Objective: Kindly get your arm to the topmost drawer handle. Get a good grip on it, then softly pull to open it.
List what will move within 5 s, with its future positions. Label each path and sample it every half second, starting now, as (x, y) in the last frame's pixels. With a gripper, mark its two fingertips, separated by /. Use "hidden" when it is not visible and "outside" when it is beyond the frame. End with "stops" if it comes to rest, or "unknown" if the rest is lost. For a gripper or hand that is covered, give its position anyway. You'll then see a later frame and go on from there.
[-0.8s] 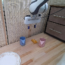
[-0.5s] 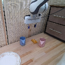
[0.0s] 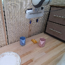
gripper: (36, 22)/(31, 23) (39, 20)/(33, 22) (41, 20)/(36, 23) (43, 20)/(38, 24) (44, 20)/(40, 24) (47, 19)/(43, 24) (47, 17)/(43, 23) (50, 16)/(46, 22) (55, 15)/(52, 21) (60, 14)/(57, 20) (63, 13)/(60, 19)

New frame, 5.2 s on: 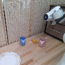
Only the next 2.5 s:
brown fabric drawer: (60, 16) (60, 16) (59, 17) (57, 18) (56, 19) (55, 19)
gripper: (62, 14)/(59, 20) (62, 16)/(60, 18) (59, 17)/(59, 18) (55, 18)/(55, 19) (54, 18)/(54, 19) (53, 16)/(52, 20)

